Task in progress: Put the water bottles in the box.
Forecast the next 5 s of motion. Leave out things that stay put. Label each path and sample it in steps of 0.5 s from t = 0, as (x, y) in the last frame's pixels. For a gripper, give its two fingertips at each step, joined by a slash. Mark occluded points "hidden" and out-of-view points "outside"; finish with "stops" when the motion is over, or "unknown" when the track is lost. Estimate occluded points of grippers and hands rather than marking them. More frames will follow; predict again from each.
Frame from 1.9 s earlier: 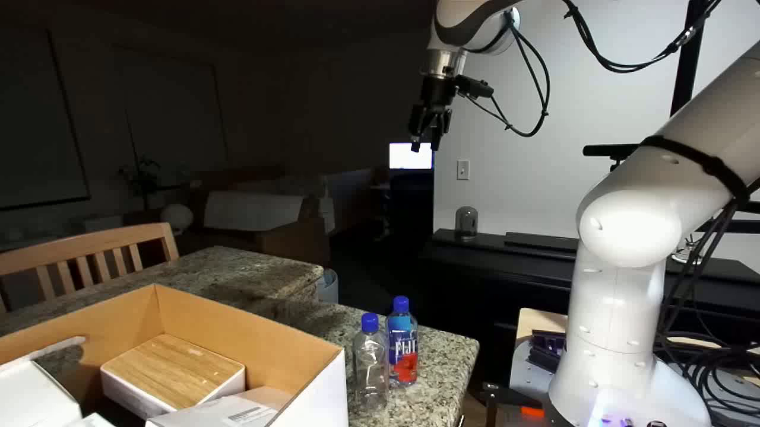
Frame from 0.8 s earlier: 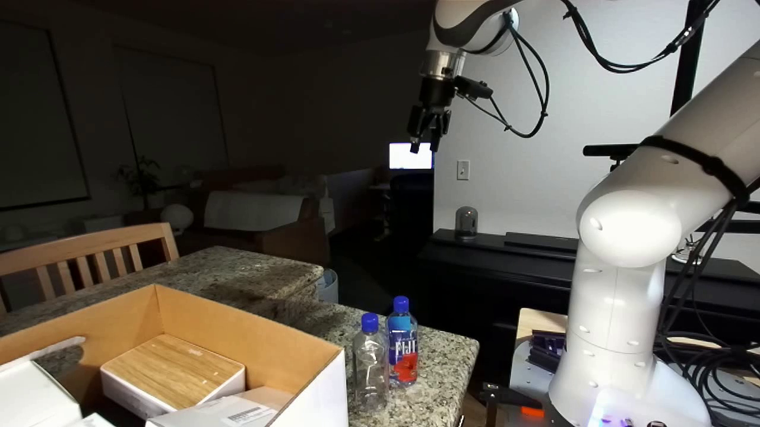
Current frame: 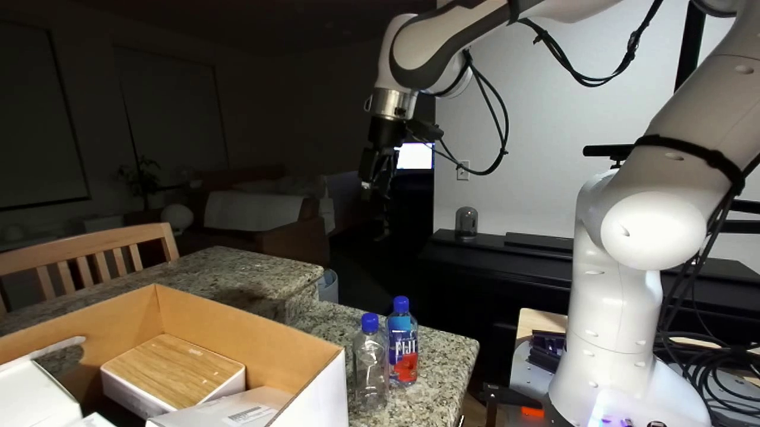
Fiji water bottle with blue cap: (403, 343) (403, 343) (403, 343) (403, 343) (403, 343) (402, 343) (397, 344) (394, 343) (389, 327) (367, 270) (322, 236)
black two-finger gripper: (365, 196)/(381, 193) (376, 251)/(388, 240) (386, 274)/(397, 261) (390, 289)/(401, 275) (392, 301)/(403, 287) (393, 310)/(403, 297) (391, 308)/(399, 299) (388, 305)/(396, 299) (381, 290)/(391, 285) (361, 232)/(376, 228) (319, 191)/(334, 189)

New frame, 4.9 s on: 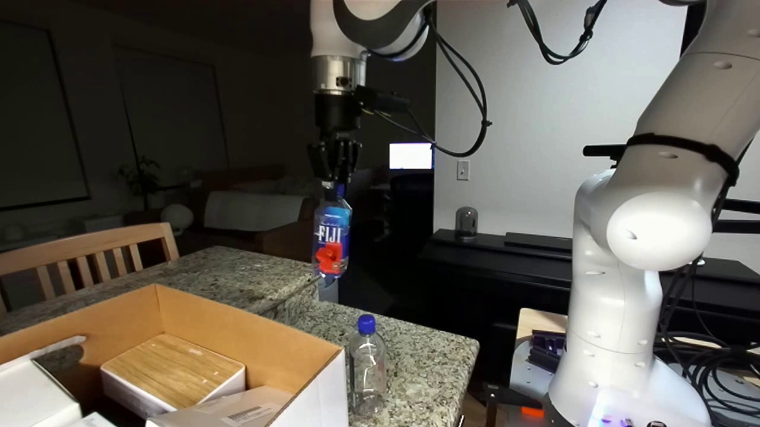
Fiji water bottle with blue cap: (331, 236) (261, 236) (195, 241) (153, 279) (140, 316) stops
black two-finger gripper: (329, 192)/(343, 190) (256, 184)/(278, 182) (185, 182)/(214, 180) (134, 222)/(168, 217) (113, 269)/(150, 257) (110, 265)/(154, 254) (117, 201)/(177, 197) (165, 190)/(223, 189) (259, 242)/(295, 235) (352, 295)/(367, 281) (373, 321)/(383, 303)

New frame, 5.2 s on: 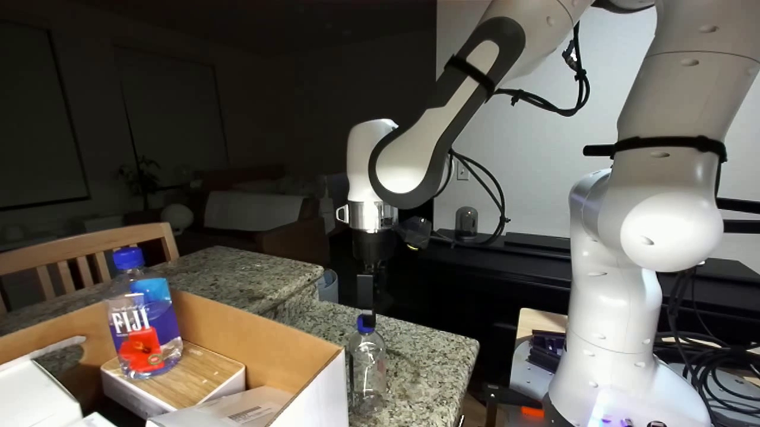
clear water bottle with blue cap: (367, 366) (367, 367) (365, 372) (363, 369) (352, 324) (330, 253) (292, 220) (255, 212) (220, 253) (184, 295) (189, 329)
black two-finger gripper: (367, 326)/(378, 307) (368, 336)/(374, 316) (367, 336)/(367, 324) (363, 333)/(363, 322) (350, 287)/(352, 280) (328, 215)/(339, 211) (292, 176)/(307, 172) (254, 161)/(273, 158) (212, 196)/(235, 191) (170, 231)/(198, 223) (166, 268)/(196, 255)

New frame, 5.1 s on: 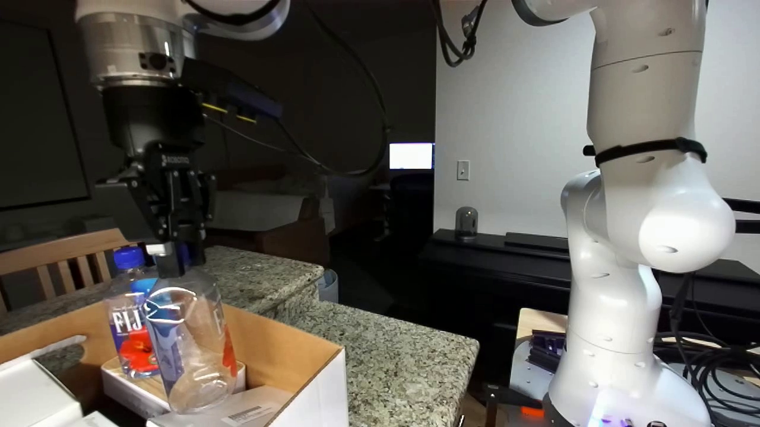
clear water bottle with blue cap: (190, 333) (199, 321) (190, 312) (179, 320) (173, 328) stops
black two-finger gripper: (166, 273)/(196, 260) (177, 266)/(205, 255) (172, 258)/(199, 249) (161, 269)/(189, 259) (145, 261)/(185, 252) (125, 231)/(186, 224) (173, 213)/(233, 208) (279, 205)/(320, 202) (340, 206)/(370, 203) (334, 220)/(362, 214) (327, 233)/(353, 226)

